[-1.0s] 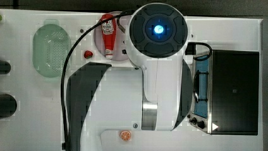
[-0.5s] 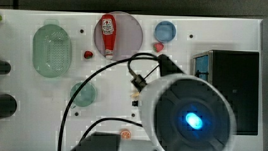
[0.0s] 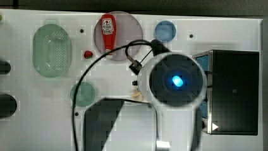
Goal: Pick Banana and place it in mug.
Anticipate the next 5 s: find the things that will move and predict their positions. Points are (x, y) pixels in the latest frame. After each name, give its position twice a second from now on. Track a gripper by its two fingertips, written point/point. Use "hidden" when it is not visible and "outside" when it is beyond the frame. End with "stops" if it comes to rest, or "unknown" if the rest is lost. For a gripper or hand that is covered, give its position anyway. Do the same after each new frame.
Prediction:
peeled yellow banana: (139, 93) hidden hidden (139, 93) (139, 93) hidden hidden (135, 92) (117, 95) (92, 97) (90, 105)
gripper: (160, 91)/(139, 73) (149, 99)/(130, 93) (149, 93)/(131, 94) (154, 90)/(137, 93) (148, 93)/(135, 96) (149, 89)/(140, 90) (152, 90)/(143, 92) (147, 89)/(136, 91) (110, 93)/(99, 95) (85, 98)/(75, 98) (90, 101)/(81, 101)

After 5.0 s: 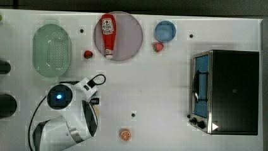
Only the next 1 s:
peeled yellow banana: (91, 106) hidden (114, 114)
gripper: (91, 102)/(82, 102) (94, 103)/(78, 102) (97, 95)/(77, 93)

